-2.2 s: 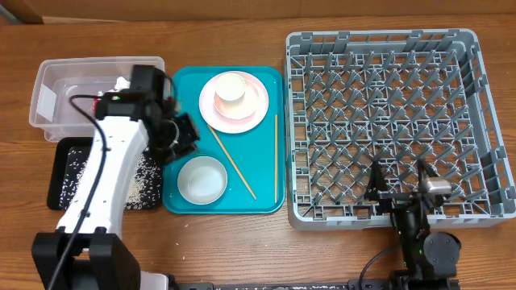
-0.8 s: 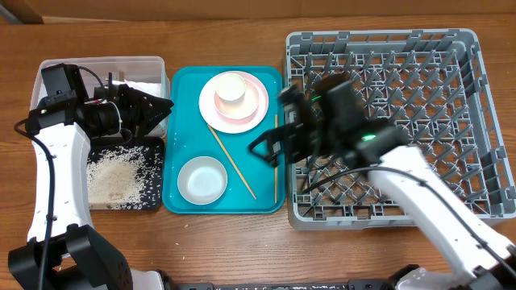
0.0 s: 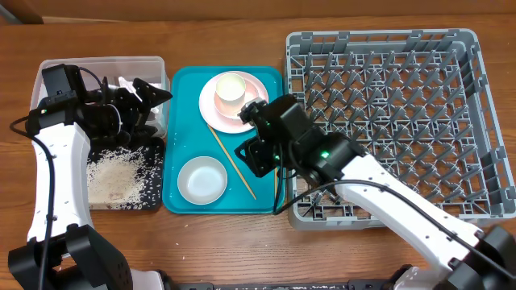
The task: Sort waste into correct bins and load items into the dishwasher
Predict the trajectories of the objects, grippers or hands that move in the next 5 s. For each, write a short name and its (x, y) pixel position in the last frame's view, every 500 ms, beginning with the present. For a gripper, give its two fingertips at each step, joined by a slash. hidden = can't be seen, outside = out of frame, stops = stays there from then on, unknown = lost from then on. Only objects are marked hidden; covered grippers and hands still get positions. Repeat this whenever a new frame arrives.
robot's right gripper: (238, 154)/(246, 149) (230, 170)/(242, 161) (240, 166)/(249, 159) (239, 164)/(247, 157) (251, 177)/(259, 167) (257, 187)/(268, 177) (241, 175)/(253, 168) (239, 178)/(250, 173) (237, 178)/(246, 174) (239, 175)/(241, 175) (239, 174)/(239, 174)

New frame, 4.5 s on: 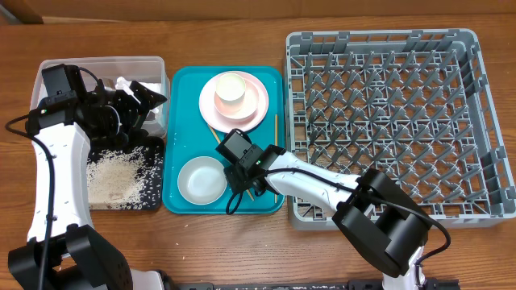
wooden chopstick: (231, 163) (227, 155) (223, 147) (249, 127) (313, 105) (323, 107) (327, 105) (331, 106) (333, 107) (333, 110) (331, 116)
robot's right gripper: (239, 175)/(241, 175) (239, 174)/(239, 174) (231, 161)/(231, 160) (259, 135)/(260, 135) (321, 119)/(321, 119) (326, 123)/(326, 123) (328, 122)/(328, 122) (333, 123)/(333, 123) (334, 125)/(335, 125) (335, 126)/(335, 126) (333, 132)/(333, 132)

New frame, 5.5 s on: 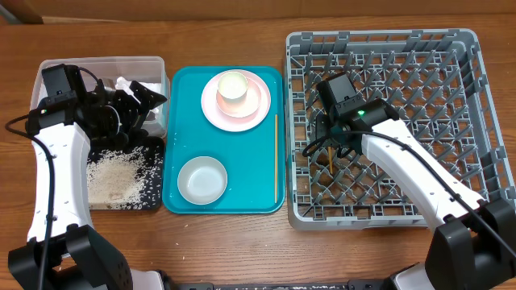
wooden chopstick: (276, 159) (276, 159) (276, 159) (276, 159) (276, 159) (276, 159) (276, 159) (276, 159) (268, 159) stops
robot's right gripper: (331, 133)/(335, 133) (301, 131)/(306, 131) (259, 143)/(262, 142) (227, 151)/(261, 145) (245, 148)/(264, 146) (258, 147)/(277, 147) (263, 150)/(278, 150) (263, 153)/(278, 153) (259, 156)/(274, 157) (263, 157)/(269, 157) (265, 157)/(267, 157)

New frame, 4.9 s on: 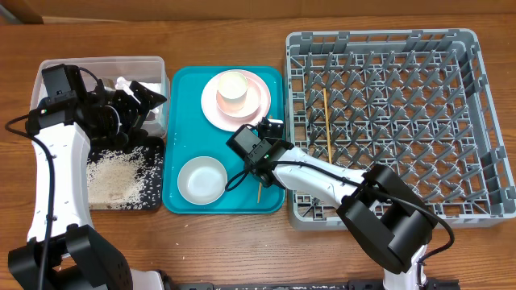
wooden chopstick: (264, 160) (264, 158) (268, 153) (288, 141) (307, 130) (325, 123) (332, 124) (330, 140) stops
robot's right gripper: (265, 157)/(267, 158) (266, 157)/(266, 157) (267, 151)/(267, 151) (276, 138)/(276, 138) (307, 128)/(307, 128) (325, 126)/(325, 126) (332, 127)/(332, 127) (324, 129)/(331, 127) (290, 132)/(296, 132) (216, 160)/(222, 158) (198, 183)/(204, 180)

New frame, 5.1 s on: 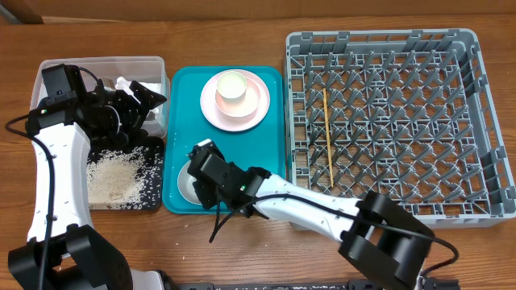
pale grey bowl: (202, 180) (214, 180) (232, 164) (234, 163) (233, 163) (233, 163) (234, 163) (240, 165) (253, 155) (314, 157) (314, 176)
robot's right gripper: (203, 182)/(208, 180) (228, 168)/(232, 166) (243, 152)/(250, 150) (219, 166)/(226, 162) (212, 180)/(219, 174) (218, 183)/(225, 176) (223, 184)/(226, 181) (224, 180)/(224, 180) (245, 159)/(245, 159) (313, 147)/(313, 147) (326, 167)/(326, 167)

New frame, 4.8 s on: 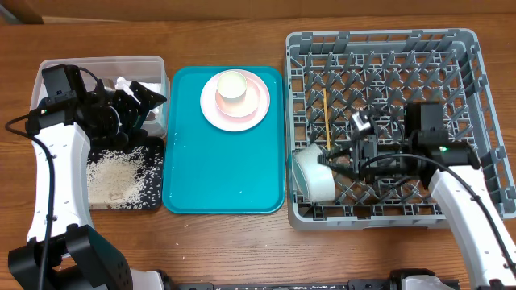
pale grey bowl: (314, 173) (315, 180) (317, 187) (318, 190) (316, 188) (315, 187) (316, 187) (320, 188) (326, 189) stops
robot's right gripper: (318, 160)/(318, 160) (327, 172)/(327, 172) (326, 174)/(326, 174) (329, 175)/(329, 175) (330, 171)/(332, 174) (347, 152)/(350, 155) (312, 178)/(314, 178) (308, 187)/(310, 187) (315, 189)/(317, 190) (341, 189)/(344, 189) (309, 162)/(315, 163)

